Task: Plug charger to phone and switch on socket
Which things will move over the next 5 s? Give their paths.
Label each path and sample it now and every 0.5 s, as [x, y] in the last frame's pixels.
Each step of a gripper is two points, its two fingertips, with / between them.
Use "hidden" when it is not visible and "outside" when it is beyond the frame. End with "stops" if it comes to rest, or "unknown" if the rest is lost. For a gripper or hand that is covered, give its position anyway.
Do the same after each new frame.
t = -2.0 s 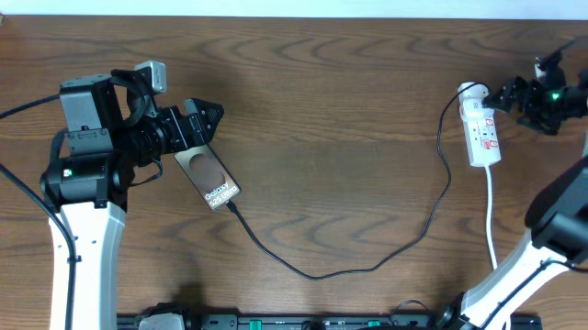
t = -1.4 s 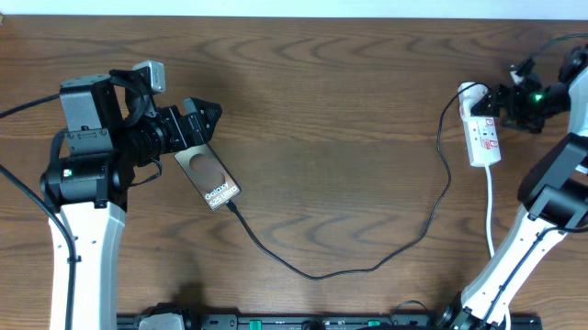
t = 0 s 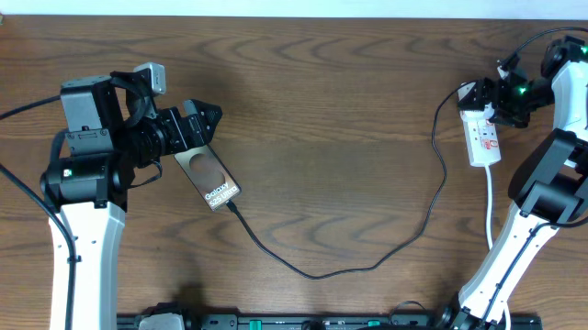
robot's right gripper: [460, 105]/[490, 118] [460, 104]/[489, 118] [457, 104]/[487, 117] [462, 103]/[491, 122] [493, 113]/[525, 136] [532, 83]/[577, 105] [513, 83]/[569, 96] [507, 87]/[562, 100] stops

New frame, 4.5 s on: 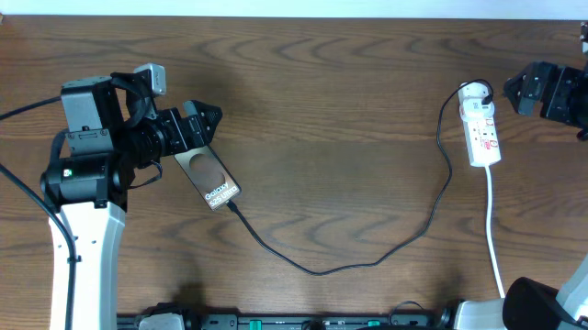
robot's left gripper: [184, 119]/[220, 112] [184, 119]/[220, 112] [169, 131]/[209, 122] [162, 130]/[208, 135] [173, 152]/[222, 172] [177, 180]/[222, 195] [153, 187]/[200, 189] stops
robot's right gripper: [507, 87]/[562, 100] [507, 87]/[562, 100] [507, 87]/[562, 100] [507, 87]/[562, 100] [507, 87]/[562, 100] [507, 87]/[562, 100] [507, 87]/[562, 100] [507, 87]/[562, 100] [507, 87]/[562, 100] [492, 68]/[554, 68] [442, 132]/[499, 121]

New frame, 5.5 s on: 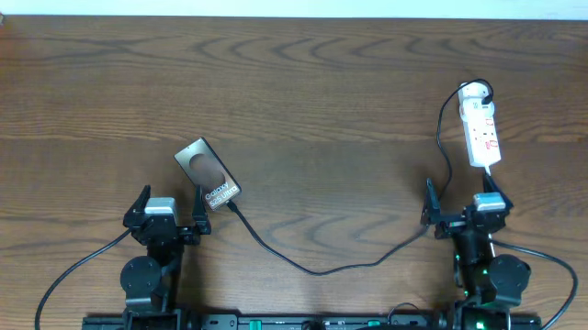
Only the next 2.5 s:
robot's right gripper: [429, 180]/[481, 175] [447, 185]/[499, 191] stops

